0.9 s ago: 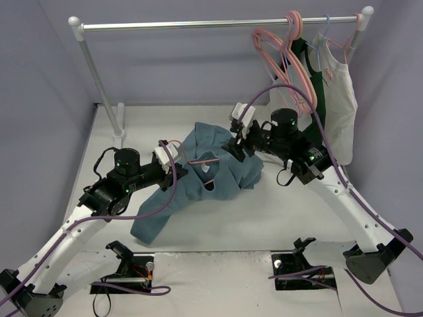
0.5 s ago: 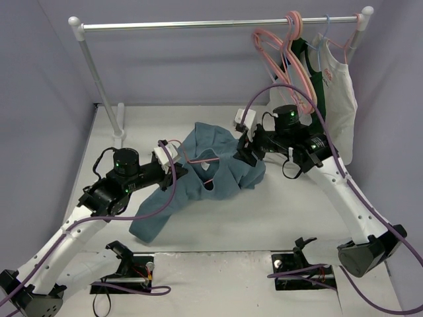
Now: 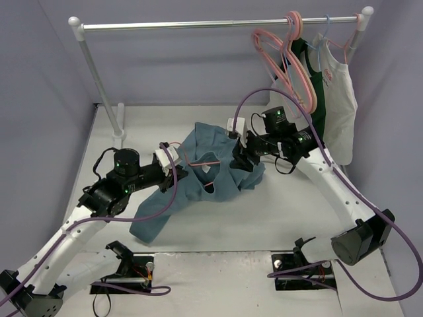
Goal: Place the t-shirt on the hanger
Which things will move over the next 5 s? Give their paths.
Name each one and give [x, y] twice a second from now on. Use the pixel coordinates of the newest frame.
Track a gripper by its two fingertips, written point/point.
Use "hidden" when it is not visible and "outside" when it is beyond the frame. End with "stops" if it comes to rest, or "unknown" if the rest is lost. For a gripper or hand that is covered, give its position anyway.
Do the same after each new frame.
blue t-shirt: [202, 176] [202, 175] [201, 174] [202, 174] [211, 112] [207, 115] [212, 126] [222, 117] [225, 113] [226, 117] [227, 117]
pink wire hanger: [198, 170] [200, 168] [200, 164] [199, 153] [202, 57] [200, 61] [211, 71] [224, 57] [229, 52] [231, 60] [231, 61]
robot's left gripper: [188, 171]/[188, 172] [190, 169]/[190, 169] [186, 165]/[187, 167] [165, 150]/[171, 156] [119, 124]/[132, 126] [113, 131]/[127, 132] [113, 147]/[136, 147] [112, 150]/[135, 149] [114, 153]/[137, 152] [112, 157]/[135, 156] [102, 169]/[127, 167]
robot's right gripper: [230, 165]/[232, 154] [228, 164]/[228, 160] [229, 164]/[229, 163] [236, 156]/[236, 155] [248, 82]/[249, 81] [245, 64]/[246, 63] [250, 88]/[251, 87] [257, 71]/[259, 71] [250, 77]/[252, 77] [245, 84]/[271, 77] [284, 135]/[315, 128]

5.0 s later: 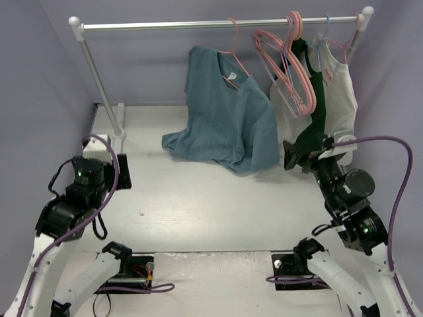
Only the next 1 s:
robot's left gripper: [103, 171]/[127, 170] [109, 195]/[131, 193] [111, 197]/[132, 194]
robot's right gripper: [284, 140]/[314, 132] [289, 165]/[318, 161] [286, 166]/[313, 164]

